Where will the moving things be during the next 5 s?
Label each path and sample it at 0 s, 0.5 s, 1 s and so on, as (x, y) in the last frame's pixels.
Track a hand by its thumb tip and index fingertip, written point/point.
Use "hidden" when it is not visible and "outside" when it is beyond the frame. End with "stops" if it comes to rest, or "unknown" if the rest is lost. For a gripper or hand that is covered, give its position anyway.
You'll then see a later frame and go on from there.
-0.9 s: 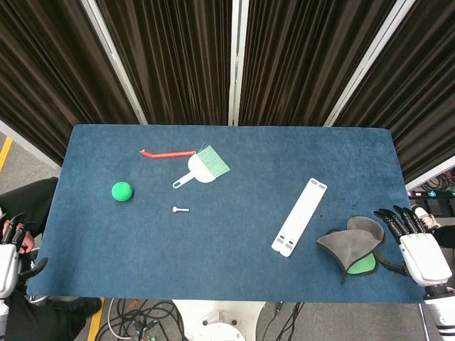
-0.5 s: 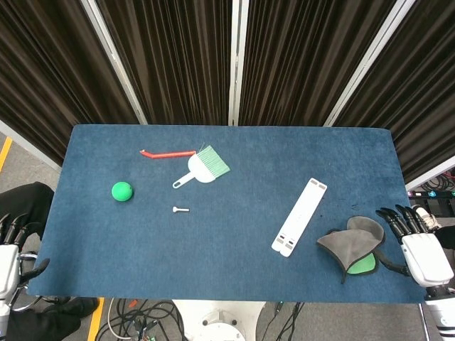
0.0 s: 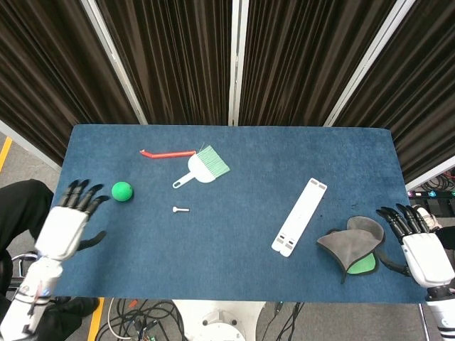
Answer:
left robot hand: (105, 232)/(109, 198) (153, 217)/(160, 196) (171, 208)/(173, 187) (179, 205)/(180, 186) (187, 209)/(189, 191) (189, 210)/(191, 191) (188, 208)/(191, 188) (187, 205)/(187, 190) (182, 204)/(183, 195) (181, 205)/(184, 192) (142, 198)/(141, 172)
human hand: outside (14, 262)/(9, 272) (11, 265)/(6, 275) stops

